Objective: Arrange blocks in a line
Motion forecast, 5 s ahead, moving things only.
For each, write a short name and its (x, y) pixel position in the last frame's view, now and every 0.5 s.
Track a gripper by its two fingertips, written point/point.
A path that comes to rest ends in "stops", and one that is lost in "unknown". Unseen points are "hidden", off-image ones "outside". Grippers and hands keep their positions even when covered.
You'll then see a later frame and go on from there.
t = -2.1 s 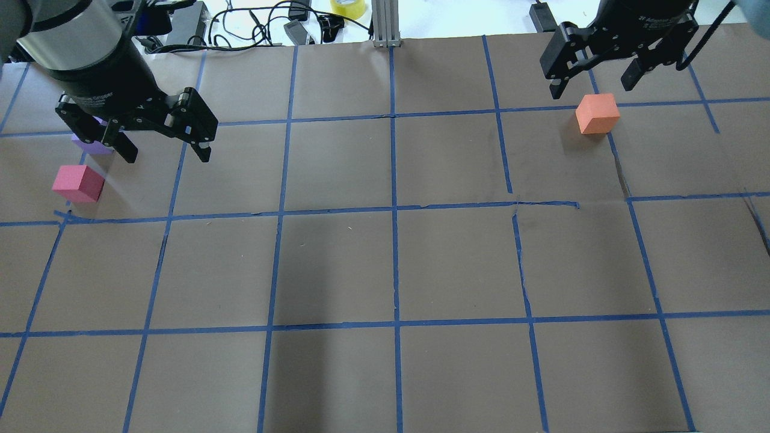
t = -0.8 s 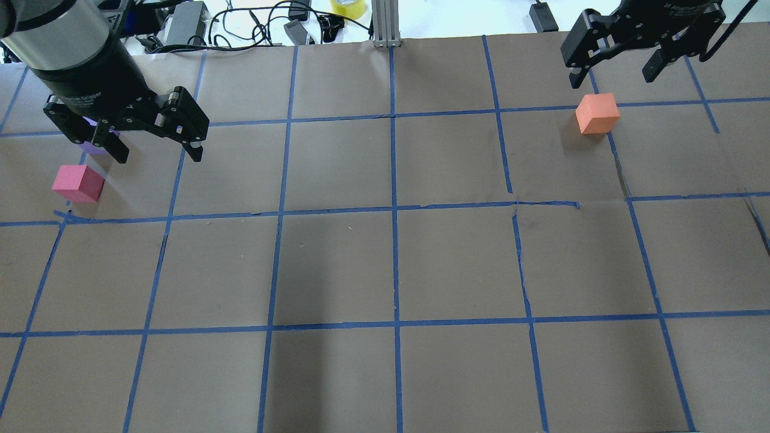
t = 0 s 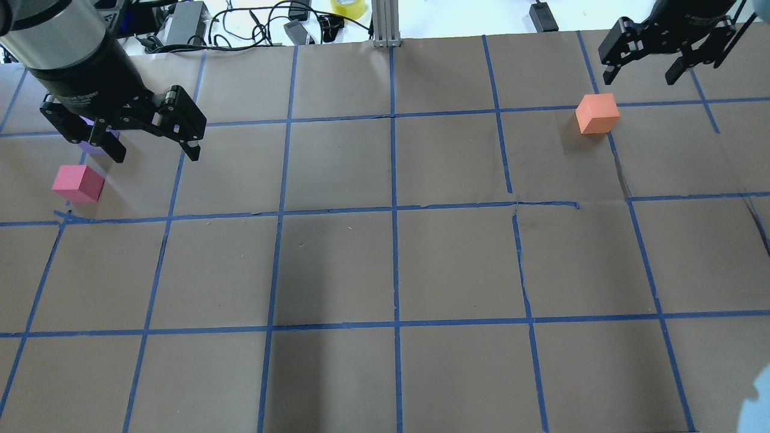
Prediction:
orange block: (597, 114) (597, 114) (597, 114) (597, 114) (596, 114) (593, 109) (560, 93) (483, 99) (422, 119) (387, 140) (384, 146)
robot's left gripper: (127, 158)/(195, 155) (127, 158)/(195, 155) (126, 158)/(195, 155) (126, 158)/(195, 155) (127, 158)/(195, 156) (127, 159)/(195, 156) (126, 159)/(194, 156) (126, 160)/(194, 156) (128, 158)/(196, 155) (143, 148)/(208, 143) (162, 146)/(221, 141)
robot's right gripper: (610, 81)/(667, 81) (617, 99)/(662, 100) (595, 99)/(638, 99) (586, 109)/(627, 108) (580, 121)/(617, 118) (585, 120)/(609, 117) (551, 98)/(575, 95) (465, 102)/(490, 103) (401, 125)/(427, 126) (376, 145)/(401, 145) (374, 153)/(398, 152)

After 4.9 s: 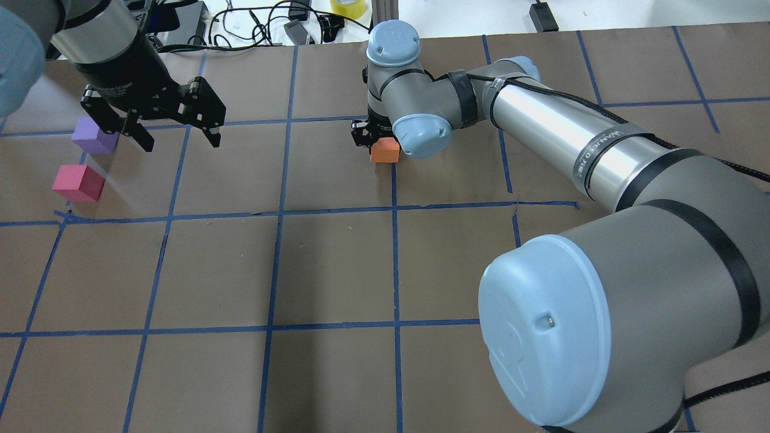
orange block: (385, 146) (379, 149) (379, 149) (379, 149) (379, 149) (379, 149) (379, 149) (376, 149) (364, 146) (302, 141) (205, 133)
robot's left gripper: (156, 147)/(217, 142) (195, 147)/(245, 143) (218, 150)/(262, 147) (227, 161)/(269, 158) (246, 157)/(287, 154) (313, 138)/(353, 135) (358, 138)/(398, 134) (361, 153)/(399, 150) (358, 151)/(386, 149) (305, 144)/(327, 141) (203, 138)/(226, 135)
robot's right gripper: (374, 152)/(398, 151) (369, 157)/(393, 156) (369, 157)/(393, 156) (362, 146)/(401, 145) (405, 106)/(449, 108) (485, 85)/(539, 89) (539, 71)/(602, 71) (548, 95)/(614, 92) (549, 101)/(613, 97) (551, 103)/(616, 97) (557, 106)/(625, 101)

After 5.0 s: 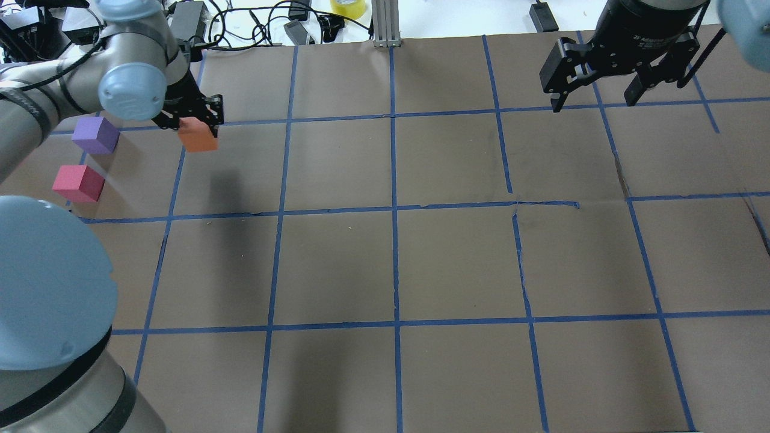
orange block: (197, 132) (110, 134) (68, 140) (64, 142) (70, 147) (74, 149) (79, 152) (85, 155) stops
robot's left gripper: (194, 138)/(218, 135) (103, 136)/(128, 135) (63, 140)/(87, 141) (57, 143)/(80, 143) (65, 148)/(87, 149) (68, 151)/(90, 152) (73, 154)/(94, 155) (79, 157)/(100, 158) (82, 160)/(102, 161) (82, 162)/(102, 163) (78, 168)/(99, 168)

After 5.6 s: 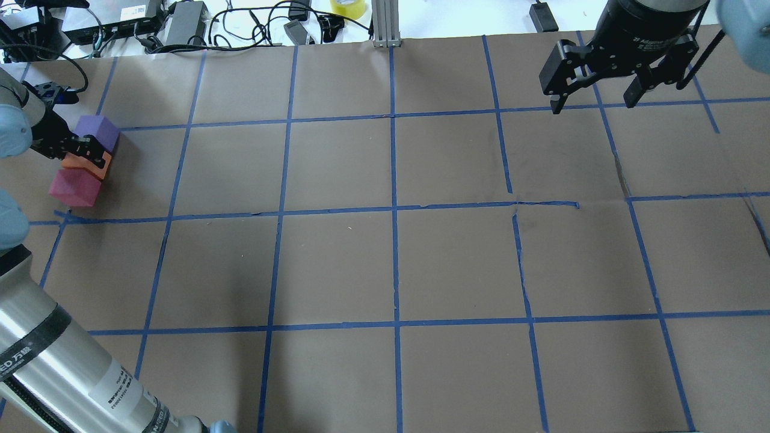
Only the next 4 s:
robot's left gripper: (81, 165)/(102, 165) (85, 166)/(105, 166) (65, 157)/(102, 157) (13, 137)/(56, 137) (3, 113)/(57, 110) (123, 98)/(183, 94) (171, 101)/(232, 98) (172, 105)/(234, 101) (173, 108)/(234, 104)

